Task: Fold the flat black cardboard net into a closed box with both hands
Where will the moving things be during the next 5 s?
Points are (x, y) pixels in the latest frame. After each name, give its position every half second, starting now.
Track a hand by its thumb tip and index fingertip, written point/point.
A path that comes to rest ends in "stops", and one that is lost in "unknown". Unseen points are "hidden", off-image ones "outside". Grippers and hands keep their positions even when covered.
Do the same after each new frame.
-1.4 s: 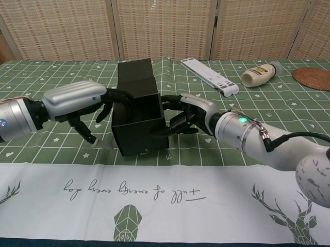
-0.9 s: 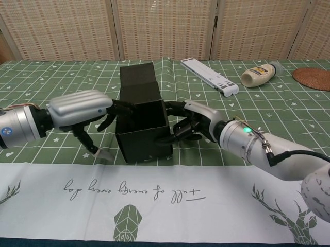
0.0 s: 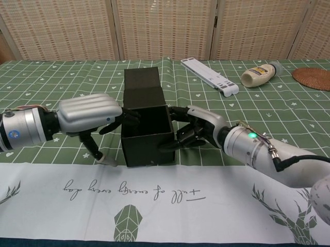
black cardboard box: (146, 121) (145, 122) (146, 122) (146, 122) (146, 122) (146, 120) (145, 116) (141, 109) (141, 109) (139, 110) (138, 112)
left robot hand: (116, 164)/(139, 122) (117, 164)/(138, 127) (119, 165)/(139, 127) (119, 166)/(139, 128) (117, 166)/(138, 127) (113, 161)/(140, 119) (108, 152)/(141, 104) (102, 142)/(126, 80) (97, 138)/(115, 86) (100, 134)/(109, 93) (109, 134)/(111, 99)
right robot hand: (159, 148)/(164, 111) (158, 149)/(164, 111) (159, 150)/(164, 111) (159, 150)/(164, 111) (158, 149)/(164, 111) (157, 146)/(164, 109) (156, 141)/(163, 105) (152, 132)/(158, 95) (155, 127)/(161, 88) (168, 97)/(172, 56) (182, 65)/(186, 21)

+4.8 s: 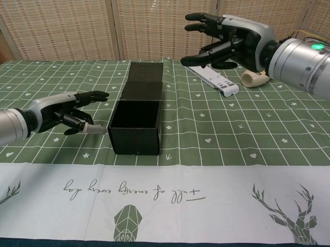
black cardboard box: (138, 112) (138, 112) (138, 110) (138, 104) (146, 96) (153, 103) (141, 120) (137, 120) (126, 126) (126, 125) (126, 123)
left robot hand: (106, 130)/(109, 95) (113, 139)/(115, 104) (124, 137)/(119, 104) (124, 125)/(118, 96) (123, 124)/(123, 86) (131, 134)/(131, 94) (130, 131)/(123, 96) (123, 129)/(118, 98) (112, 135)/(109, 92) (90, 136)/(96, 86) (77, 136)/(87, 82)
right robot hand: (181, 61)/(185, 17) (185, 70)/(188, 26) (191, 78)/(196, 36) (192, 89)/(199, 52) (173, 93)/(180, 61) (157, 88)/(155, 61) (130, 89)/(126, 73) (139, 113)/(129, 85) (140, 123)/(130, 95) (144, 125)/(133, 101) (146, 126)/(133, 106)

